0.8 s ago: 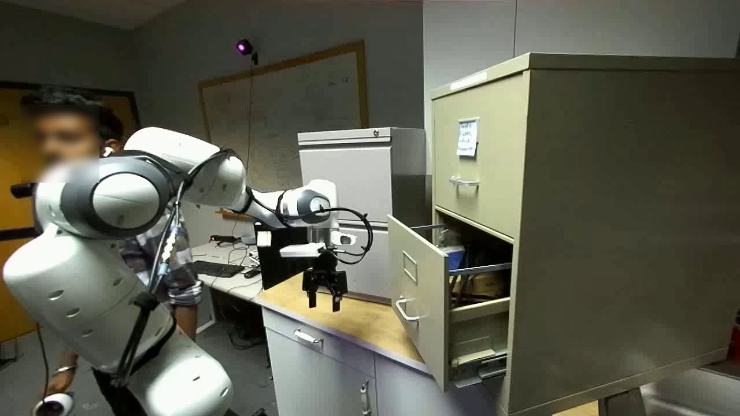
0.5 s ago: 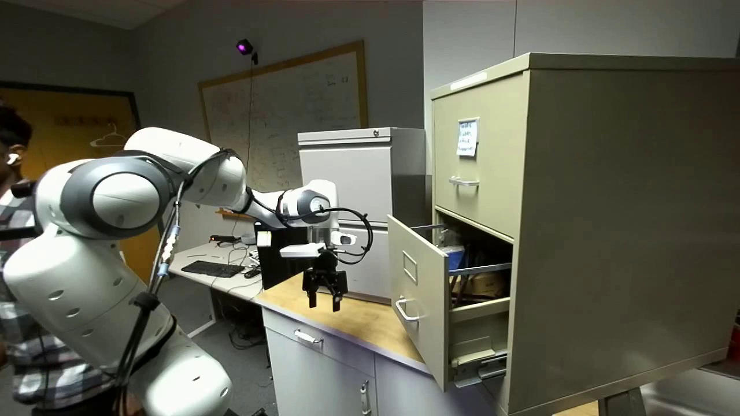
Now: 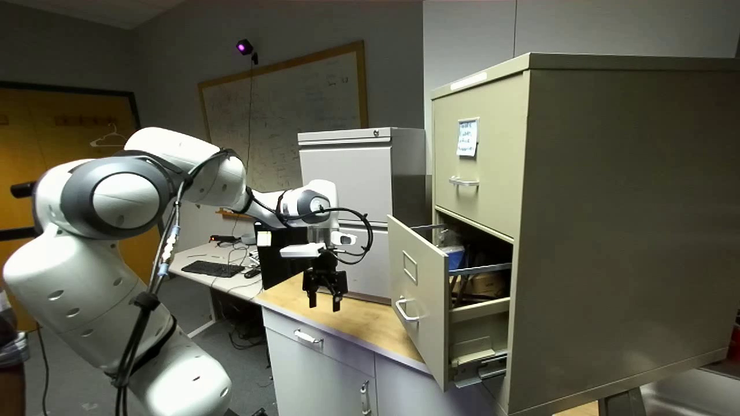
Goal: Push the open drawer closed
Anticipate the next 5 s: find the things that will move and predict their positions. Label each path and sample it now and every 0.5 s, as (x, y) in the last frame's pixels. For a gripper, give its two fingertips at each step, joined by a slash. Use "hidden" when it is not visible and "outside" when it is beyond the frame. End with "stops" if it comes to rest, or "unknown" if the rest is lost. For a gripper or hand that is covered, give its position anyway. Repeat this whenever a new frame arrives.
gripper: (337, 312)/(314, 308) (337, 312)/(314, 308) (337, 312)/(314, 308) (337, 313)/(315, 309) (350, 319)/(338, 315) (366, 321)/(366, 321) (382, 311)/(382, 311) (388, 268)/(387, 268) (398, 245)/(398, 245) (403, 254)/(403, 254) (412, 280)/(412, 279)

